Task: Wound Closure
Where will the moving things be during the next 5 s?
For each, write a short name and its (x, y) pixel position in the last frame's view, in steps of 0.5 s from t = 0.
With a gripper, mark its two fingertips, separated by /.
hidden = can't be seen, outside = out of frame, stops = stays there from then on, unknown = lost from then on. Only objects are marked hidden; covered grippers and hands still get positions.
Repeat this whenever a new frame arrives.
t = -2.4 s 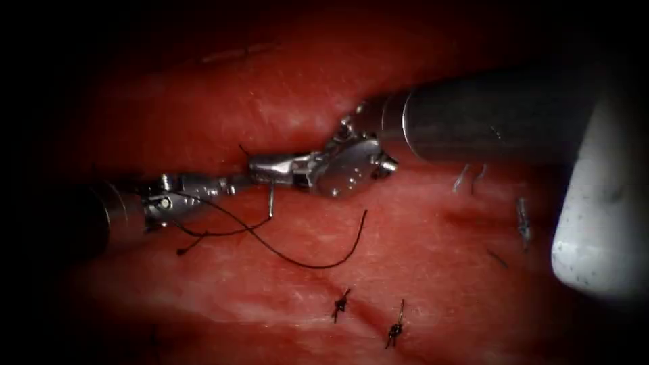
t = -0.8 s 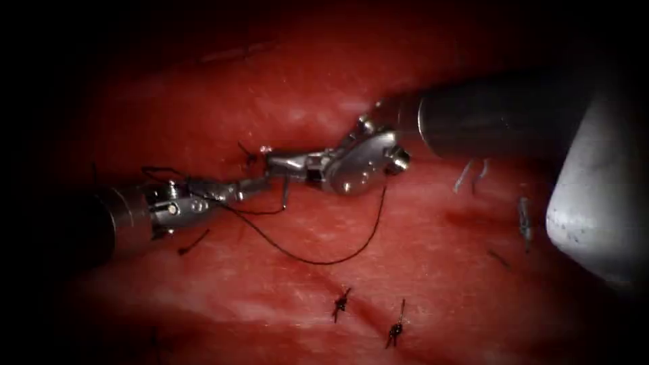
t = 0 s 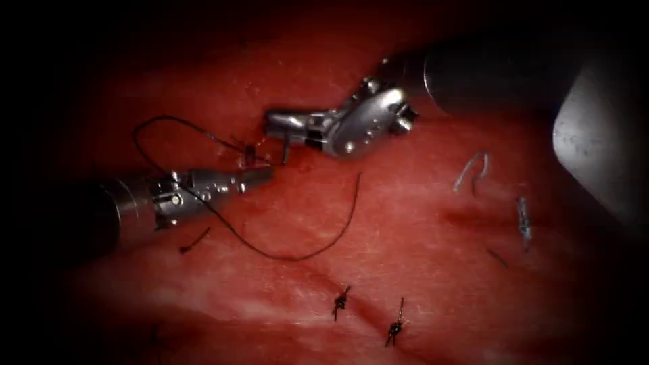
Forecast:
curved suture needle: (286, 146) (285, 137) (283, 132) (284, 123) (285, 115) (282, 109) (280, 104) (277, 107) stops
black suture thread: (238, 199) (233, 184) (217, 177) (205, 162) (204, 146) (206, 136) (208, 127) (206, 123) (204, 118) (204, 114) (206, 107)
right gripper: (266, 117)/(266, 132) (265, 108)/(265, 124) (263, 101)/(263, 118) (264, 95)/(265, 113) (265, 87)/(265, 105) (264, 79)/(263, 97) (263, 71)/(261, 88) (257, 72)/(256, 88) (252, 73)/(250, 87) stops

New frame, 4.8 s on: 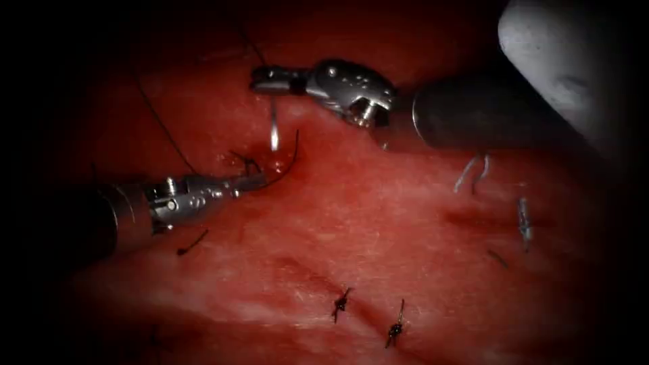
curved suture needle: (274, 112) (274, 108) (277, 107) (269, 137) (269, 146) (271, 143) (273, 151) (275, 181) (278, 211) (263, 145) (251, 107)
black suture thread: (205, 112) (208, 101) (211, 96) (206, 103) (205, 109) (208, 105) (215, 107) (225, 128) (235, 148) (256, 144) (262, 147)
left gripper: (264, 176)/(266, 185) (269, 180)/(271, 188) (272, 182)/(274, 190) (267, 177)/(269, 185) (262, 178)/(263, 185) (269, 173)/(272, 197) (280, 179)/(284, 217) (284, 210)/(285, 238) (287, 241)/(287, 259) (278, 188)/(279, 205) (266, 158)/(269, 175)
right gripper: (253, 73)/(251, 86) (253, 67)/(253, 79) (258, 66)/(256, 75) (249, 99)/(247, 109) (249, 107)/(246, 129) (263, 95)/(260, 122) (279, 84)/(276, 109) (288, 88)/(286, 112) (297, 92)/(295, 116) (310, 105)/(310, 127) (313, 109)/(315, 131)

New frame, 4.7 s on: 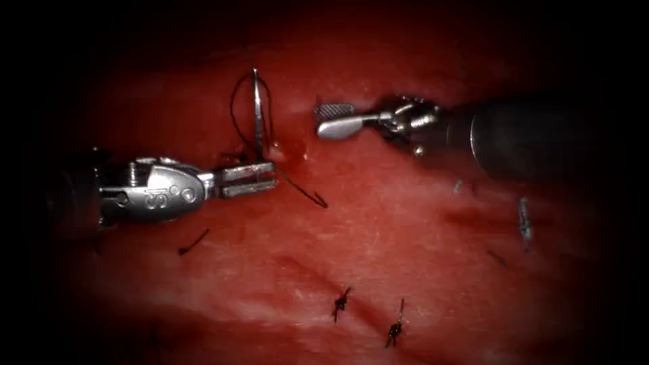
curved suture needle: (258, 119) (247, 99) (260, 112) (273, 125) (274, 132) (295, 143) (300, 148) (298, 150) (295, 152) (288, 140) (283, 132)
black suture thread: (264, 142) (262, 150) (266, 158) (271, 166) (273, 170) (253, 160) (230, 148) (221, 148) (216, 150) (213, 162) (209, 162)
left gripper: (274, 166)/(276, 184) (262, 152)/(265, 169) (274, 165)/(277, 182) (286, 177)/(289, 194) (291, 185)/(293, 201) (274, 164)/(283, 209) (277, 172)/(280, 189) (273, 162)/(274, 170) (266, 145)/(266, 152) (268, 157)/(267, 165) (267, 156)/(264, 179)
right gripper: (315, 109)/(316, 132) (311, 109)/(313, 130) (297, 114)/(296, 133) (283, 119)/(278, 136) (261, 123)/(256, 134) (276, 113)/(273, 122) (281, 103)/(279, 116) (281, 100)/(279, 115) (281, 99)/(279, 116) (276, 85)/(274, 101) (271, 79)/(268, 96)

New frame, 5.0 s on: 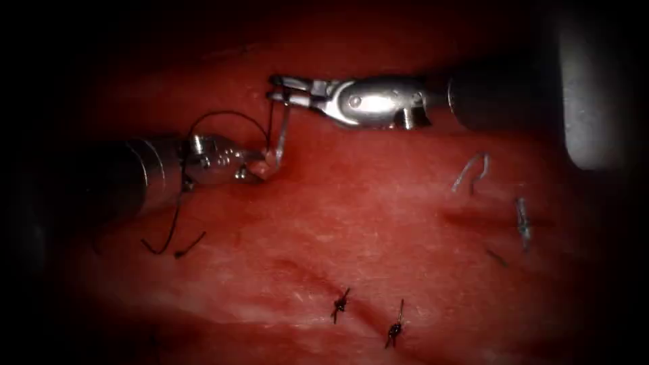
black suture thread: (209, 162) (205, 165) (211, 176) (213, 174) (211, 174) (210, 175) (209, 175) (208, 174) (206, 172) stops
left gripper: (267, 156)/(264, 179) (264, 155)/(262, 181) (264, 165)/(266, 187) (274, 189)/(275, 200) (274, 194)/(274, 202) (276, 195)/(276, 203) (279, 199)/(279, 206) (278, 203)/(278, 210) (269, 208)/(268, 215) stops
right gripper: (271, 79)/(268, 96) (262, 89)/(260, 105) (262, 97)/(260, 114) (263, 94)/(261, 111) (262, 94)/(260, 110) (258, 97)/(257, 114) (258, 94)/(257, 110) (261, 92)/(260, 106) (261, 95)/(260, 107) (261, 99)/(259, 107) (257, 99)/(255, 107)

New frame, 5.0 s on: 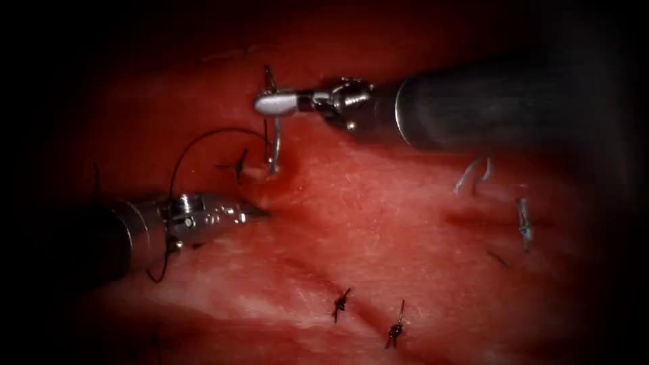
curved suture needle: (277, 130) (263, 140) (272, 137) (267, 141) (262, 144) (262, 142) (262, 140) (263, 141) (267, 144) (270, 147) (267, 152)
black suture thread: (203, 168) (200, 170) (200, 170) (202, 168) (201, 163) (198, 158) (196, 152) (197, 151) (201, 151) stops
left gripper: (268, 212)/(267, 218) (264, 216)/(263, 221) (261, 217)/(260, 222) (256, 218)/(255, 223) (255, 215)/(254, 221) (256, 210)/(256, 217) (258, 206)/(258, 213) (257, 204)/(257, 211) (255, 204)/(255, 211) (253, 204)/(253, 211) (249, 199)/(248, 218)
right gripper: (257, 99)/(255, 107) (240, 101)/(239, 113) (252, 107)/(250, 116) (251, 121)/(248, 129) (248, 119)/(242, 132) (251, 106)/(238, 126) (254, 92)/(235, 121) (257, 91)/(239, 118) (259, 98)/(247, 117) (261, 105)/(256, 117) (281, 103)/(275, 121)

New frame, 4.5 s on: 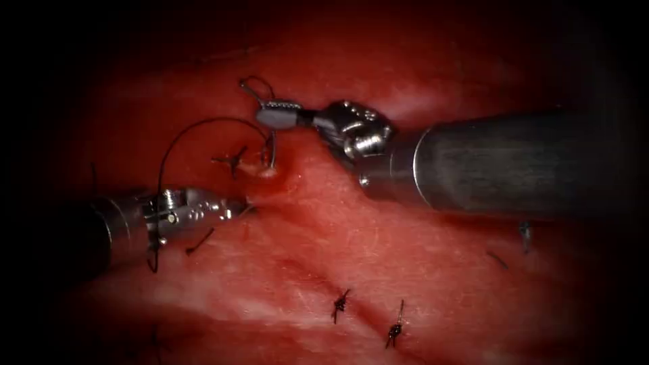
curved suture needle: (270, 147) (267, 152) (264, 157) (262, 162) (267, 167) (267, 176) (261, 209) (240, 257) (215, 267) (201, 248) (193, 226)
black suture thread: (205, 152) (204, 151) (203, 149) (203, 148) (203, 148) (205, 153) (208, 173) (208, 186) (208, 185) (227, 170) (258, 146)
left gripper: (253, 204)/(253, 211) (249, 199)/(248, 218) (246, 194)/(244, 226) (242, 189)/(239, 233) (260, 193)/(259, 222) (262, 195)/(262, 215) (260, 216)/(258, 232) (238, 258)/(232, 274) (209, 269)/(203, 289) (195, 252)/(191, 272) (187, 230)/(184, 250)
right gripper: (261, 105)/(256, 117) (281, 103)/(275, 121) (301, 100)/(294, 125) (320, 97)/(313, 130) (318, 107)/(312, 141) (313, 123)/(308, 152) (310, 141)/(306, 166) (303, 159)/(300, 184) (282, 172)/(279, 204) (270, 183)/(267, 214) (267, 195)/(265, 216)

